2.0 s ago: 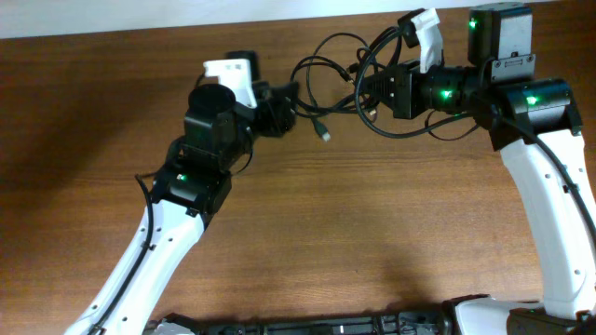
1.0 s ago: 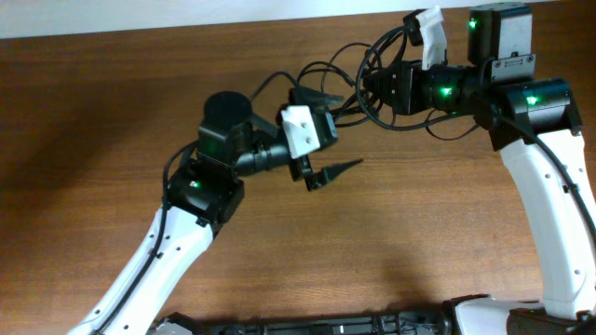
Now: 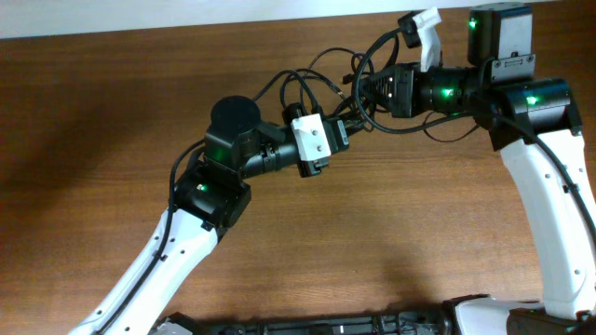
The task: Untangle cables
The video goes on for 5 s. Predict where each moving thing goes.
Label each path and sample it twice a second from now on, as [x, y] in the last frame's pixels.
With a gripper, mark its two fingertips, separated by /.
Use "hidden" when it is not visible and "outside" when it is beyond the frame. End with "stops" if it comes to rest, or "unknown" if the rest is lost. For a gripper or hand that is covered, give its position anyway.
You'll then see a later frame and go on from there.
long black cable: [339, 95] [347, 100] [342, 109] [339, 110] [331, 112] [324, 112] [332, 109] [348, 104] [354, 103] [357, 105] [355, 111]
medium black cable: [343, 91] [352, 96] [348, 103] [346, 103] [341, 102] [335, 101] [341, 101] [353, 97] [359, 98] [363, 101] [362, 105]
thin black cable: [345, 80] [355, 86] [350, 96] [354, 97] [352, 92] [349, 86] [353, 84] [359, 84] [356, 83] [351, 83] [344, 87]
robot's left gripper: [360, 124]/[361, 127] [360, 124]/[360, 124] [326, 130]/[326, 130] [307, 126]/[307, 126] [272, 108]/[272, 108] [248, 100]/[248, 100] [258, 98]/[294, 127] [309, 114]/[337, 166] [334, 107]/[354, 157] [337, 128]/[346, 160] [354, 154]/[354, 156]
robot's right gripper: [358, 86]/[359, 86] [365, 81]/[365, 81] [366, 82]/[366, 82] [369, 81]/[369, 81] [369, 80]/[369, 80] [367, 81]/[368, 81] [377, 77]/[377, 77] [370, 80]/[370, 80] [369, 83]/[369, 83] [365, 92]/[365, 92] [361, 97]/[361, 97]

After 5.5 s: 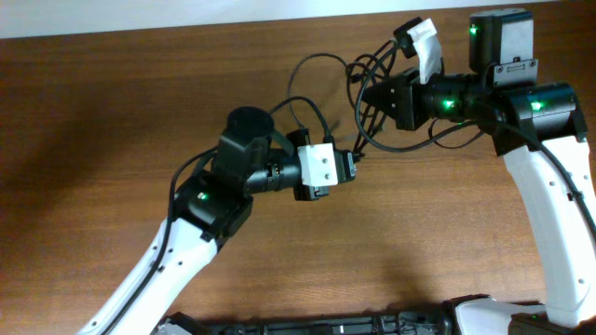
long black cable: [354, 116] [345, 133] [340, 136] [341, 138] [345, 139] [352, 135] [360, 127] [368, 120] stops
medium black cable: [361, 110] [350, 129] [345, 131] [347, 133] [351, 133] [358, 130] [366, 123] [374, 116] [374, 115] stops
thin black cable: [337, 91] [340, 106] [350, 108] [369, 109] [373, 110] [373, 109] [368, 106] stops
robot's left gripper: [358, 158]/[358, 158] [335, 171]/[335, 171] [299, 151]/[299, 151] [281, 142]/[281, 142] [272, 138]/[272, 138] [277, 125]/[300, 157] [296, 118]/[323, 173] [321, 132]/[338, 182] [333, 159]/[343, 199] [344, 166]/[350, 203] [368, 156]/[371, 193]
robot's right gripper: [365, 92]/[365, 92] [374, 88]/[374, 88] [377, 89]/[377, 89] [401, 89]/[401, 89] [402, 89]/[402, 89] [416, 86]/[416, 87] [406, 83]/[406, 83] [390, 82]/[390, 82] stops

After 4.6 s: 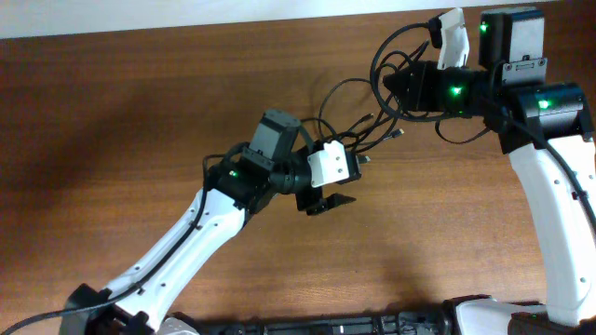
long black cable: [369, 119] [373, 120] [378, 126] [384, 135] [380, 138] [377, 141] [374, 142] [370, 136] [382, 138] [400, 138] [389, 131]
medium black cable: [374, 115] [379, 116] [383, 122] [387, 130] [387, 134] [386, 137] [385, 139] [383, 135] [396, 137] [413, 138] [402, 131]
thin black cable: [363, 102] [365, 103] [366, 107] [369, 112] [377, 118] [385, 125] [391, 130] [391, 127] [403, 125] [416, 125] [401, 116]
robot's left gripper: [348, 162]/[354, 198] [369, 158]/[372, 192] [368, 171]/[368, 171] [375, 180]/[375, 180] [350, 189]/[350, 189] [313, 178]/[313, 178] [289, 170]/[289, 170] [276, 143]/[276, 143] [257, 125]/[259, 127] [229, 102]/[270, 141] [249, 108]/[284, 150]
robot's right gripper: [389, 81]/[389, 81] [389, 81]/[389, 81] [388, 81]/[388, 81] [395, 80]/[395, 80] [399, 84]/[399, 84] [438, 91]/[439, 91] [442, 98]/[442, 98] [441, 98]/[442, 98] [442, 98]/[442, 98] [449, 99]/[450, 99] [430, 93]/[431, 93]

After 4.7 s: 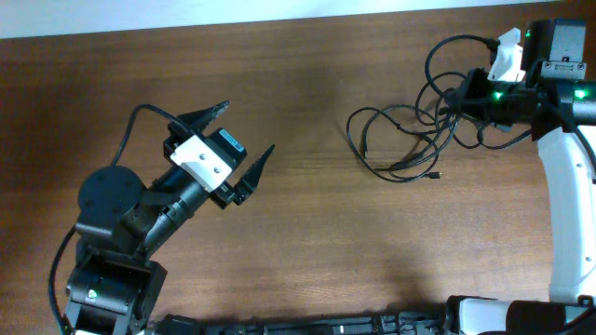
long black cable: [406, 136] [378, 128] [356, 132] [374, 125] [385, 147] [387, 154] stops
medium black cable: [417, 138] [391, 127] [374, 122] [396, 112] [397, 151] [395, 165] [394, 168] [393, 171] [393, 171] [397, 165] [395, 167]
thin black cable: [419, 125] [389, 110] [360, 107] [393, 99] [395, 147] [392, 166] [392, 173] [391, 179] [391, 179] [430, 127] [437, 136]
robot's left gripper: [229, 105]/[271, 145] [261, 110]/[292, 151] [275, 112]/[301, 149] [271, 107]/[305, 155] stops
robot's right gripper: [448, 98]/[449, 99] [414, 91]/[414, 91] [386, 83]/[386, 83] [412, 59]/[412, 59] [423, 64]/[454, 58] [424, 92]/[461, 87] [403, 121]/[434, 118] [392, 158]/[415, 156] [397, 164]/[398, 164] [440, 53]/[440, 53] [474, 35]/[474, 35]

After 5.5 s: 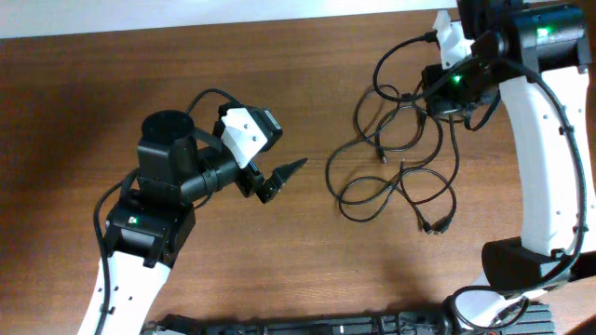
thin black cable: [434, 164] [436, 166] [447, 175] [494, 177] [583, 228] [574, 212] [568, 223] [566, 229] [566, 229] [567, 233] [568, 236]
robot's right gripper: [433, 105]/[433, 105] [439, 109]/[439, 109] [444, 131]/[444, 131] [539, 115]/[539, 115] outside outside outside outside [565, 115]/outside [446, 91]/[486, 107] [394, 134]/[435, 149]

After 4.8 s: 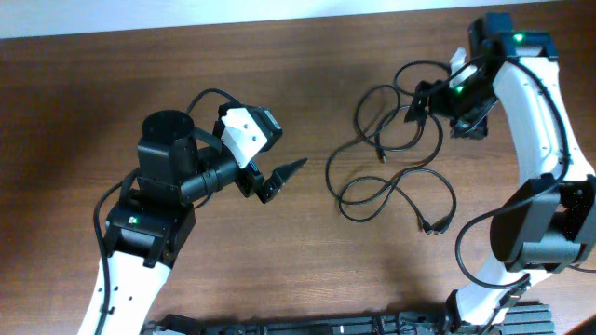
medium black cable: [391, 170] [390, 171] [390, 171] [395, 161] [411, 89] [481, 66] [543, 79] [556, 94] [549, 107] [533, 123] [531, 125]
robot's right gripper: [406, 119]/[447, 134] [368, 167]/[407, 180] [385, 174]/[386, 175] [390, 165]/[390, 165] [444, 25]/[444, 25] outside outside outside outside [591, 61]/outside [498, 51]/[532, 66]

